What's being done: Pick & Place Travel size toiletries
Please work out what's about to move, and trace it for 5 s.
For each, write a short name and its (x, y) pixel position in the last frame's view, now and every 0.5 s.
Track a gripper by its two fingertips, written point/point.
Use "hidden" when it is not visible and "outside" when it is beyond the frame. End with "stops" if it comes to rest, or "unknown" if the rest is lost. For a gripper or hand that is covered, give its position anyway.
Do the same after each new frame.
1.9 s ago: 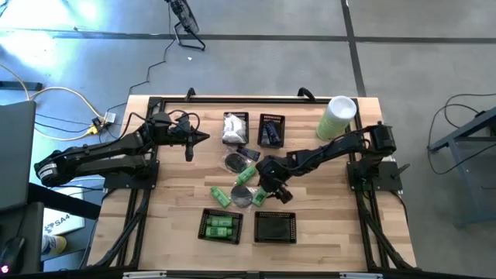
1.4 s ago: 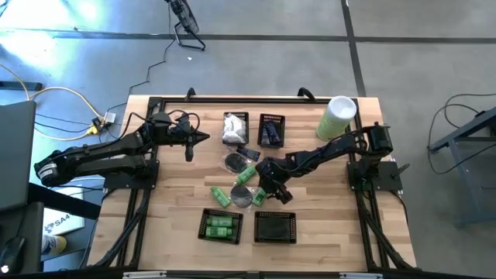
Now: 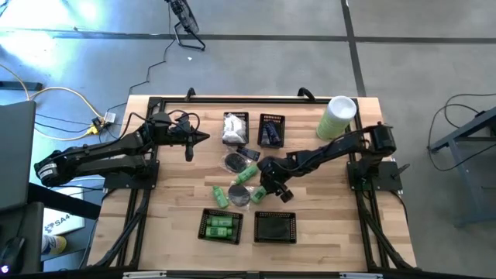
small green bottle: (260, 194) (256, 179) (248, 165) (246, 149) (246, 133) (242, 134) stops
robot's left gripper: (210, 135)/(210, 135) (210, 135)/(210, 135) (210, 135)/(210, 135) (210, 134)/(210, 135) (217, 131)/(217, 140) (224, 122)/(224, 135) (235, 127)/(234, 141) (240, 128)/(238, 142) (241, 130)/(240, 145) stops
robot's right gripper: (266, 193)/(261, 186) (262, 182)/(258, 173) (253, 171)/(252, 162) (250, 143)/(252, 134) (250, 136)/(252, 127) (244, 139)/(246, 129) stops

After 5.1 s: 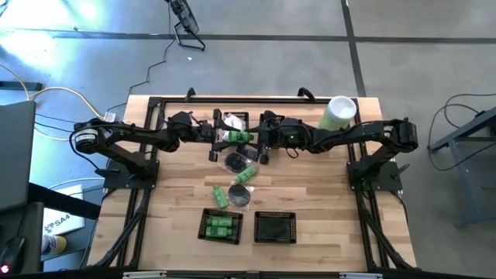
small green bottle: (241, 136) (241, 136) (241, 136) (241, 136) (241, 137) (241, 137) (241, 138) (241, 138) (243, 143) (242, 176) (234, 210)
robot's left gripper: (241, 133)/(240, 144) (241, 132)/(240, 143) (241, 132)/(240, 143) (241, 132)/(240, 143) (241, 132)/(240, 143) (241, 131)/(240, 142) (241, 133)/(240, 142) (241, 132)/(240, 142) (242, 138)/(240, 147) (243, 173)/(240, 181) (232, 206)/(231, 212)
robot's right gripper: (244, 141)/(246, 131) (244, 141)/(246, 131) (244, 140)/(246, 131) (244, 140)/(246, 131) (244, 143)/(246, 127) (251, 140)/(253, 124) (255, 140)/(257, 124) (264, 139)/(267, 124) (270, 132)/(272, 123) (270, 131)/(271, 128) (269, 136)/(269, 133)

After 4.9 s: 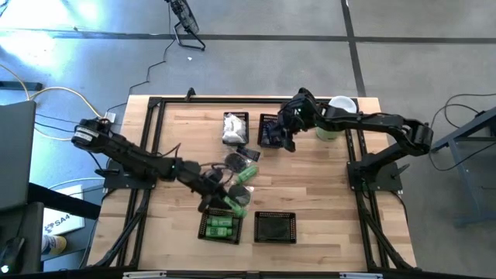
small green bottle: (236, 207) (226, 224) (224, 224) (221, 225) stops
robot's left gripper: (234, 203)/(232, 209) (224, 218)/(225, 225) (220, 217)/(222, 224) (218, 216)/(222, 225) (221, 211)/(224, 223) (235, 180)/(236, 189) (240, 162)/(240, 163) (249, 143)/(249, 143) (236, 142)/(236, 142) (236, 149)/(236, 149) (240, 149)/(240, 149)
robot's right gripper: (269, 135)/(269, 132) (269, 136)/(269, 133) (269, 137)/(269, 134) (269, 137)/(269, 134) (269, 137)/(269, 134) (269, 137)/(268, 134) (268, 136)/(268, 132) (266, 133)/(266, 130) (264, 130)/(264, 127) (265, 131)/(264, 128) (275, 142)/(275, 142)

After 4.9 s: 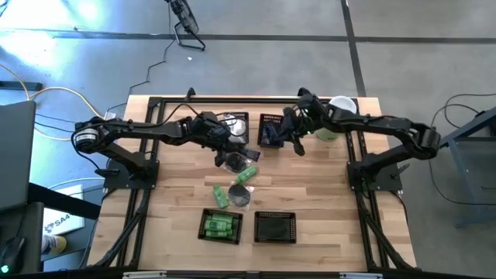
robot's left gripper: (239, 150)/(239, 150) (242, 147)/(242, 147) (242, 153)/(242, 153) (230, 164)/(230, 164) (230, 174)/(230, 174) (230, 173)/(232, 178) (233, 172)/(238, 185) (234, 170)/(241, 182) (233, 168)/(240, 180) (232, 170)/(241, 181) (232, 175)/(240, 186)
robot's right gripper: (274, 140)/(274, 140) (287, 126)/(287, 126) (294, 120)/(294, 120) stops

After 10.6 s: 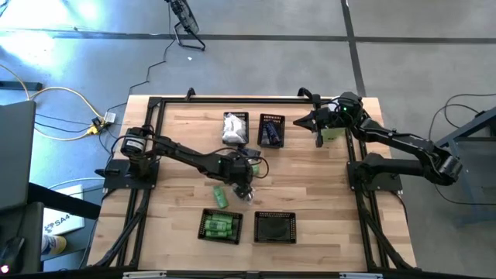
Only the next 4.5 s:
robot's left gripper: (237, 173)/(245, 185) (237, 169)/(246, 181) (239, 168)/(247, 180) (241, 168)/(250, 179) (241, 166)/(250, 178) (241, 168)/(250, 179) (243, 171)/(248, 178) (246, 173)/(250, 179) (247, 167)/(252, 174) (244, 165)/(248, 173)

